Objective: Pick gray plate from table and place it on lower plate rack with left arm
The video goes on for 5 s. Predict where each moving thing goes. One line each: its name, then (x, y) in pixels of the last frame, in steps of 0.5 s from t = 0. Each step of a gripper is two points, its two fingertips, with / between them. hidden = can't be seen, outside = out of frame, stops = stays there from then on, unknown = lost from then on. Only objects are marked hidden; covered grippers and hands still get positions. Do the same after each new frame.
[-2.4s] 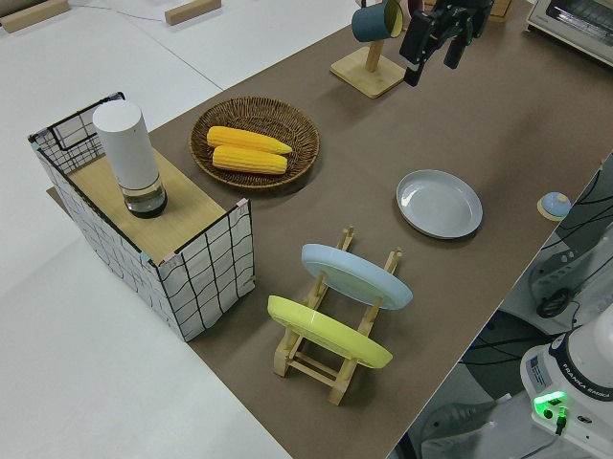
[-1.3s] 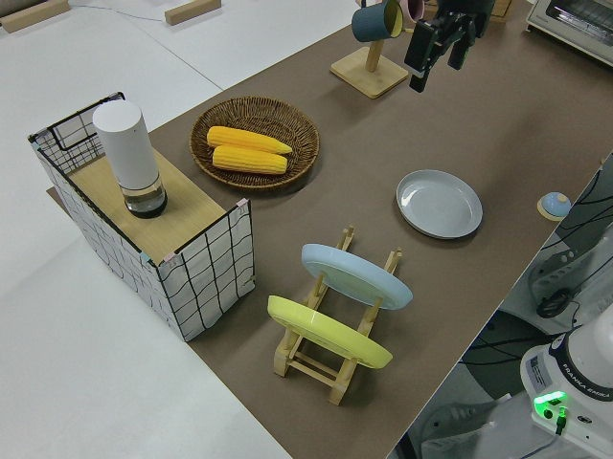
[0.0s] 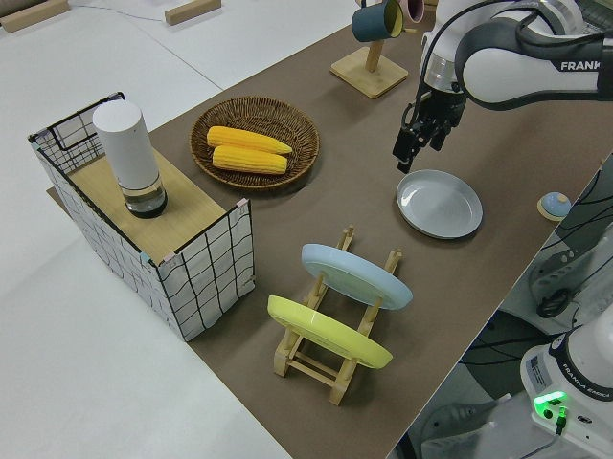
gray plate: (440, 204) (440, 204) (440, 204) (440, 204) (439, 203) (437, 202) (438, 200) (441, 194) (444, 181) (450, 157) (455, 128)
robot's left gripper: (432, 150)/(403, 171) (429, 181)/(401, 201) (424, 194)/(398, 214) (418, 206)/(392, 226) (416, 209)/(392, 228) (405, 217)/(400, 220) (408, 216)/(406, 218) (416, 209)/(415, 210) (418, 193)/(417, 194) (424, 166)/(423, 167) (431, 132)/(430, 133)

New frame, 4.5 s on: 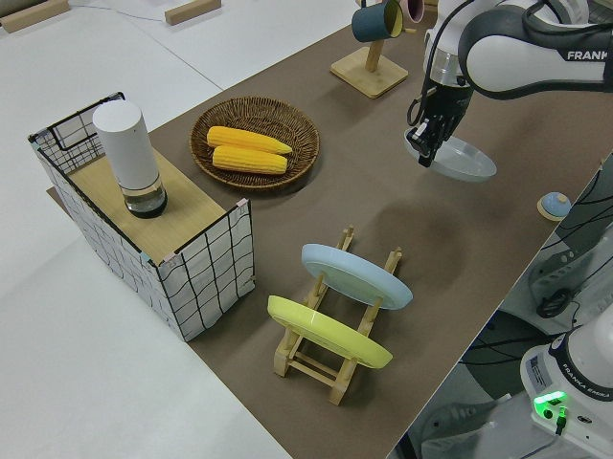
gray plate: (450, 155) (455, 126) (446, 123) (429, 133) (412, 143) (398, 159) (384, 176) (389, 192) (386, 205) (384, 217) (381, 229)
robot's left gripper: (425, 163)/(424, 164) (431, 131)/(430, 131) (430, 119)/(429, 120) (412, 126)/(411, 127) (393, 135)/(392, 135) (382, 141)/(381, 141) (379, 157)/(379, 156) (389, 168)/(389, 168) (395, 186)/(396, 185) (393, 201)/(393, 200) (389, 210)/(389, 209)

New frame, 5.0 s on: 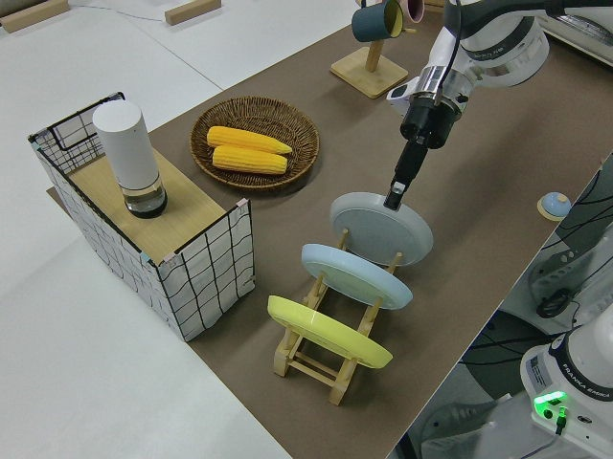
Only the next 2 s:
robot's left gripper: (389, 210)/(389, 209) (387, 209)/(391, 200) (398, 134)/(394, 132) (420, 84)/(411, 95) (436, 47)/(411, 64)

